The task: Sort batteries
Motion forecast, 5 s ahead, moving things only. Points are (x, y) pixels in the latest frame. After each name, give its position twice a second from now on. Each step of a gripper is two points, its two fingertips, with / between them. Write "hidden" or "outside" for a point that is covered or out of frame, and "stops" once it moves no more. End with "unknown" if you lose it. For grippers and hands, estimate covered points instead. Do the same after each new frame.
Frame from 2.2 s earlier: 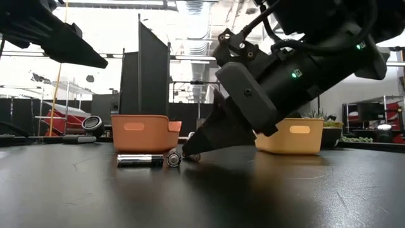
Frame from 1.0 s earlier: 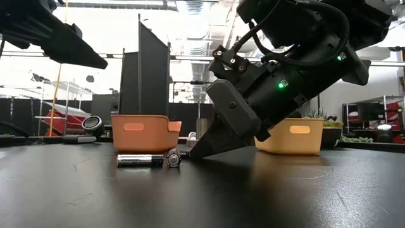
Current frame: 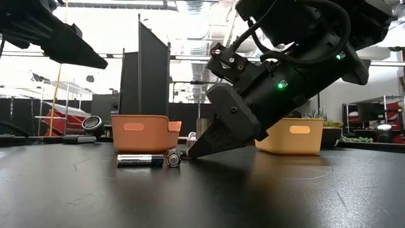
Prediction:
small black battery: (186, 153) (189, 106) (268, 84) hidden hidden hidden hidden hidden hidden hidden hidden
silver and black battery: (140, 161) (140, 161) (140, 161) (140, 161) (140, 161) (140, 161) (140, 161) (140, 161) (140, 127) (145, 97) hidden
left gripper: (106, 65)/(104, 63) (104, 67)/(102, 65) (81, 84)/(108, 94) (85, 89)/(118, 103) (99, 123)/(128, 125) (118, 153)/(137, 148) (131, 163)/(139, 159) (134, 162)/(138, 160) (135, 129)/(138, 126) (141, 98)/(142, 96) (143, 83)/(150, 83)
right gripper: (189, 155)/(190, 153) (196, 107)/(197, 105) (275, 84)/(277, 83) (282, 99)/(286, 98) (279, 99)/(290, 97) (277, 99)/(291, 96) (276, 99)/(290, 96) (275, 99)/(290, 96) (275, 99)/(289, 96) (261, 93)/(274, 91) (243, 84)/(255, 85)

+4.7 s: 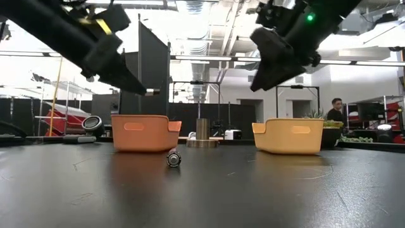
silver, black and red battery: (173, 158) (173, 158) (173, 158) (175, 158) (176, 158) (176, 154) (168, 132) (160, 111) (156, 98) hidden hidden
left gripper: (144, 92)/(146, 91) (142, 77)/(152, 78) (141, 115)/(173, 103) (148, 136)/(177, 124) (157, 150)/(176, 142) (163, 156)/(173, 152) (158, 134)/(165, 131) (152, 112)/(158, 110) (147, 87)/(151, 85) (140, 56)/(147, 57) (124, 41)/(124, 48)
right gripper: (252, 89)/(265, 89) (237, 80)/(249, 83) (234, 79)/(246, 82) (234, 79)/(246, 82) (234, 79)/(246, 82) (233, 79)/(245, 82) (232, 76)/(244, 80) (231, 74)/(243, 77) (228, 65)/(239, 69) (221, 48)/(231, 52) (246, 40)/(260, 51)

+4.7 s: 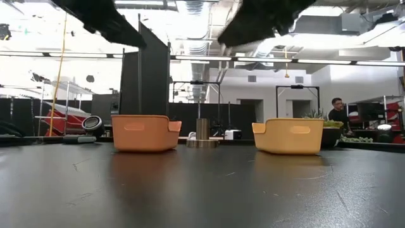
left gripper: (137, 44)/(146, 46) (115, 39)/(109, 50) (92, 35)/(73, 55) (88, 49)/(72, 72) (88, 47)/(77, 71) (91, 49)/(82, 73) (93, 52)/(83, 75) stops
right gripper: (219, 41)/(228, 46) (264, 39)/(281, 55) (308, 38)/(334, 64) (316, 51)/(340, 70) (328, 50)/(346, 72) (333, 46)/(349, 72) (332, 47)/(349, 75) stops

